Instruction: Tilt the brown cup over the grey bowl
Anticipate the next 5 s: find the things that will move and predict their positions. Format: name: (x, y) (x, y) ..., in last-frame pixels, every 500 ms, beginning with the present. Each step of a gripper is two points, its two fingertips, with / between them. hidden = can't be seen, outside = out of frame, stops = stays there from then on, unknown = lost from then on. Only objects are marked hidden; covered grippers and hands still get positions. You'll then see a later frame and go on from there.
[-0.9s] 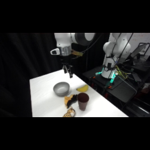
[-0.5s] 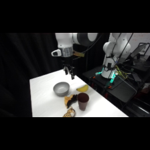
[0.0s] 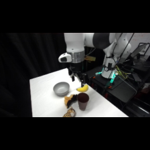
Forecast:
brown cup: (83, 101) (83, 101) (83, 101) (83, 101) (83, 100) (80, 95) (74, 87) (69, 79) (64, 72) (61, 70) (59, 67)
gripper: (73, 81)/(82, 86) (81, 89)/(92, 96) (86, 97)/(97, 104) (86, 102)/(93, 105) (87, 103)/(88, 104) (84, 96)/(84, 96) (77, 83)/(78, 83) (69, 70)/(70, 70) (66, 69)/(66, 69) (62, 67)/(62, 66) (59, 63)/(59, 62)

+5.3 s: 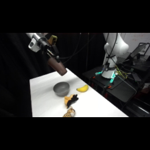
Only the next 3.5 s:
brown cup: (57, 66) (65, 78) (82, 89) (81, 93) (81, 96) (81, 99) (80, 98) (80, 98)
gripper: (60, 63)/(60, 63) (68, 76)/(68, 76) (86, 89)/(87, 89) (88, 96)/(89, 97) (85, 101)/(86, 101) (85, 101)/(85, 102) (84, 101)/(84, 102) (82, 100)/(85, 103)

